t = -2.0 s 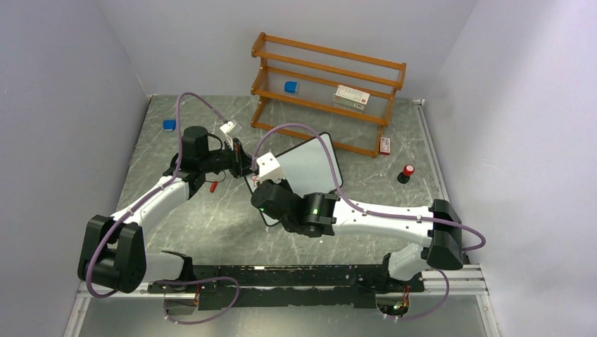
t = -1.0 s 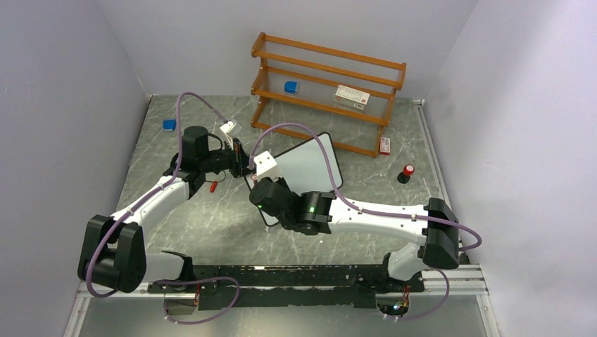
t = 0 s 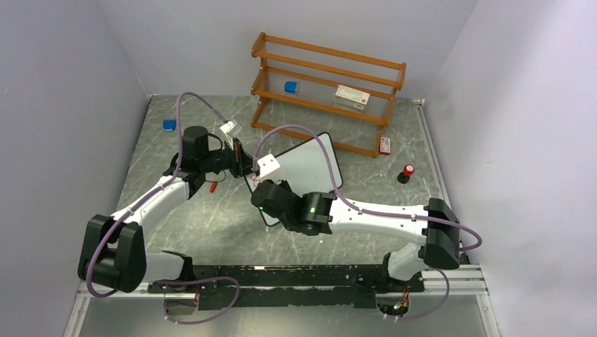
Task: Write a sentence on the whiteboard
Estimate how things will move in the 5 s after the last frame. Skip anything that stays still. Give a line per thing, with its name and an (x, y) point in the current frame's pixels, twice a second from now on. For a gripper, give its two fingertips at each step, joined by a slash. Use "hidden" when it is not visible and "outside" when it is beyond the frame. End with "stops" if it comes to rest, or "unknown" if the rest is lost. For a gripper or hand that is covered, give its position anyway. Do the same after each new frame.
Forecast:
white marker with red tip: (264, 184) (264, 184) (263, 183) (263, 181) (267, 179) (281, 173) (289, 174) (285, 183) stops
robot's left gripper: (264, 167)/(264, 167) (264, 167)/(264, 167) (264, 167)/(264, 167) (264, 166)/(264, 167) (264, 166)/(264, 167) (251, 151)/(261, 159) (251, 147)/(263, 169) (269, 161)/(274, 184) (280, 180)/(280, 182) stops
robot's right gripper: (272, 194)/(274, 192) (272, 196)/(275, 194) (272, 194)/(274, 192) (271, 189)/(273, 187) (272, 187)/(275, 186) (283, 179)/(285, 178) (288, 178)/(291, 177) (283, 184)/(285, 183) (281, 184)/(283, 182) stops

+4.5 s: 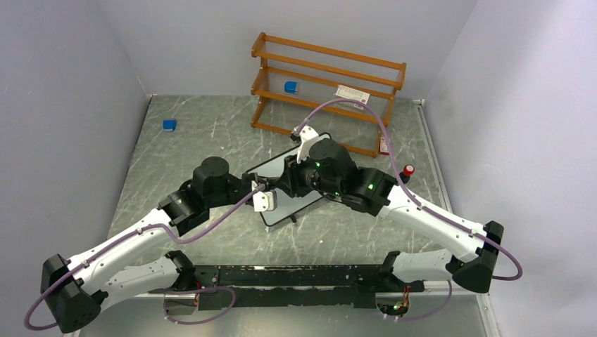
robot's left gripper: (280, 181)/(280, 182) (279, 181)/(280, 183) (279, 181)/(279, 182) (279, 181)/(279, 182) (279, 182)/(280, 183) (280, 183)/(280, 184) (276, 171)/(278, 186) (255, 151)/(264, 171) (251, 150)/(264, 171) (248, 145)/(262, 163) (255, 157)/(266, 170)
robot's right gripper: (276, 183)/(283, 179) (279, 182)/(281, 181) (278, 182)/(281, 181) (277, 183)/(281, 181) (278, 184)/(281, 182) (279, 186)/(281, 184) (281, 185)/(283, 184) (294, 182)/(296, 180) (292, 181)/(295, 179) (287, 185)/(290, 184) (286, 190)/(289, 188)

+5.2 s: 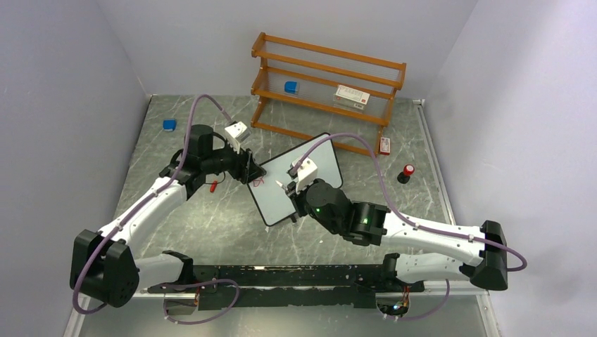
white marker with red tip: (287, 190) (286, 189) (284, 190) (282, 189) (279, 188) (276, 188) (273, 187) stops
robot's left gripper: (255, 161)/(265, 171) (260, 167)/(268, 176) (262, 162)/(267, 167) (265, 165)/(267, 167) stops
robot's right gripper: (287, 190)/(289, 188) (286, 189)/(288, 188) (284, 190)/(286, 188) (282, 190)/(284, 188) (279, 191)/(282, 189) (277, 188)/(280, 186) (275, 187)/(277, 185) (271, 185)/(274, 183) (273, 184)/(275, 182) stops

